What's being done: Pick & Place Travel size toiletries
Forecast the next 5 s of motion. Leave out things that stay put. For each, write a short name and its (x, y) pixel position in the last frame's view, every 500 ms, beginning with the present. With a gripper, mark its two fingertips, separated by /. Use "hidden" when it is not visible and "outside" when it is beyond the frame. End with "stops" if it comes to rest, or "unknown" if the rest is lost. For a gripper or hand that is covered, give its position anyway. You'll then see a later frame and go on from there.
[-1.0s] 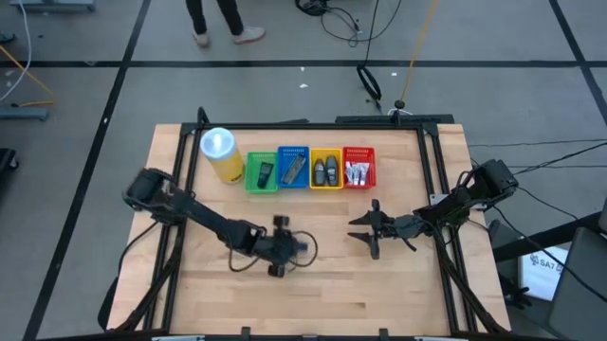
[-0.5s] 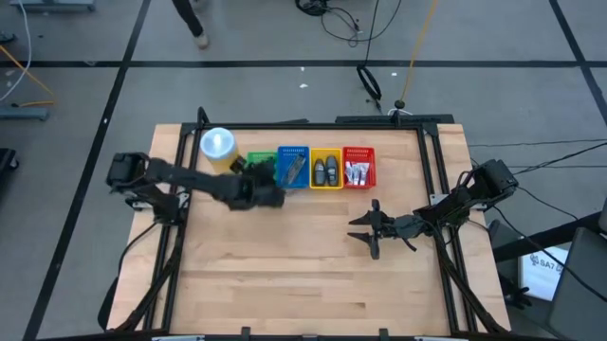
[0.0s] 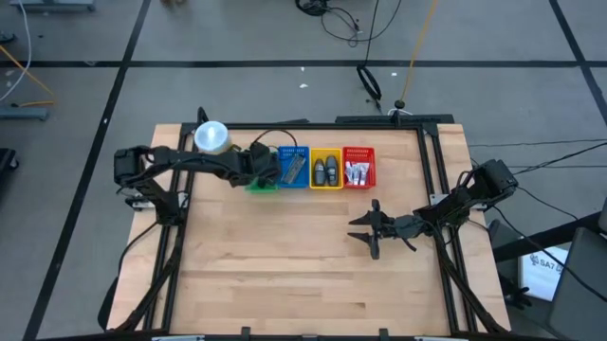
robot's left gripper: (256, 156)/(264, 160) (257, 159)/(267, 165) (264, 161)/(273, 168) (275, 189)/(282, 201) (254, 199)/(254, 211) (243, 203)/(243, 203) (236, 198)/(236, 198) (239, 204)/(239, 205) stops
robot's right gripper: (348, 233)/(348, 224) (348, 233)/(348, 224) (348, 233)/(348, 224) (348, 233)/(348, 224) (348, 233)/(348, 224) (348, 233)/(348, 224) (348, 233)/(348, 224) (348, 233)/(348, 224) (359, 217)/(359, 216) (368, 203)/(368, 203) (375, 196)/(375, 195)

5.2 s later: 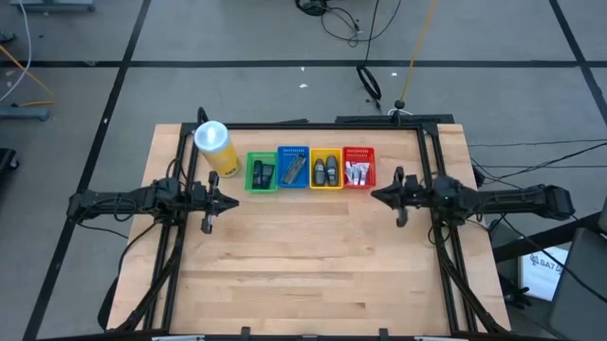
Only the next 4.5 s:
robot's right gripper: (372, 197)/(372, 196) (378, 194)/(378, 194) (382, 216)/(382, 216) stops

